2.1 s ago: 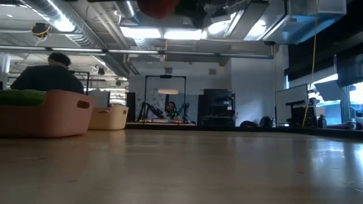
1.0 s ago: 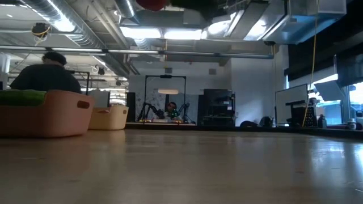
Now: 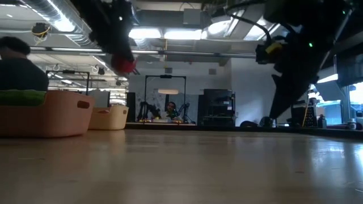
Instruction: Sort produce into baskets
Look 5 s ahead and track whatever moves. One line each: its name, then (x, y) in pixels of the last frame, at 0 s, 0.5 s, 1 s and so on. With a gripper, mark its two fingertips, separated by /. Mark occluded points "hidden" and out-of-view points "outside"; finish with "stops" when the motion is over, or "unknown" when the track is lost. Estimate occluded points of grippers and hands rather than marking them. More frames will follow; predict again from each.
red apple: (123, 61) (112, 77) (108, 101) hidden hidden hidden hidden hidden hidden hidden hidden
robot's left gripper: (125, 60)/(133, 61) (112, 76)/(122, 78) (108, 99)/(119, 102) (111, 105)/(120, 108) (108, 101)/(121, 106) (122, 76)/(136, 72) (135, 76)/(139, 70) (142, 71)/(144, 62) (145, 69)/(146, 60) stops
robot's right gripper: (273, 116)/(278, 113) (271, 121)/(277, 119) (269, 120)/(275, 118) (268, 119)/(274, 118) (266, 118)/(272, 117) (258, 107)/(263, 109) (301, 57)/(288, 77) outside outside outside outside

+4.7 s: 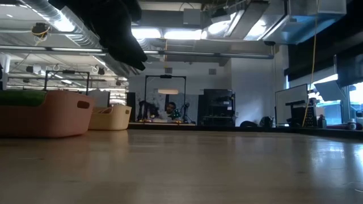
red apple: hidden hidden hidden (312, 49) (234, 23) (193, 4) (183, 0) (183, 0) (181, 10) (166, 49) (141, 84)
robot's left gripper: (145, 69)/(146, 60) (144, 70)/(148, 59) (154, 57)/(156, 44) (170, 24)/(166, 6) outside outside/(188, 4) outside outside outside (175, 61)/(179, 60) (143, 80)/(151, 82)
robot's right gripper: outside outside outside (315, 40)/(306, 47) (242, 20)/(241, 29) outside/(197, 3) outside/(189, 1) outside/(191, 4) outside/(217, 22) (262, 77)/(266, 82) (286, 124)/(292, 122)

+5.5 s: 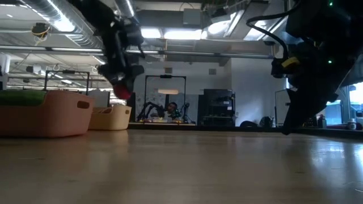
red apple: (123, 90) (118, 106) (118, 109) (116, 110) (113, 111) (109, 112) (104, 114) stops
robot's left gripper: (121, 90)/(132, 93) (119, 109)/(130, 112) (120, 109)/(130, 113) (120, 100)/(132, 103) (117, 89)/(129, 94) (109, 103)/(120, 109) (126, 76)/(133, 77) (132, 51)/(132, 51) (119, 41)/(119, 40) (113, 41)/(113, 40) (111, 45)/(111, 45)
robot's right gripper: (285, 132)/(290, 130) (283, 131)/(289, 129) (283, 131)/(289, 128) (283, 131)/(289, 128) (280, 129)/(287, 127) (280, 129)/(287, 127) (273, 119)/(277, 119) (264, 104)/(263, 104) (259, 63)/(259, 64) (283, 53)/(283, 54) (292, 56)/(292, 56)

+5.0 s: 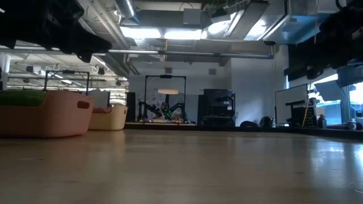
robot's left gripper: (111, 45)/(111, 45) (96, 42)/(96, 41) (93, 49)/(92, 48) stops

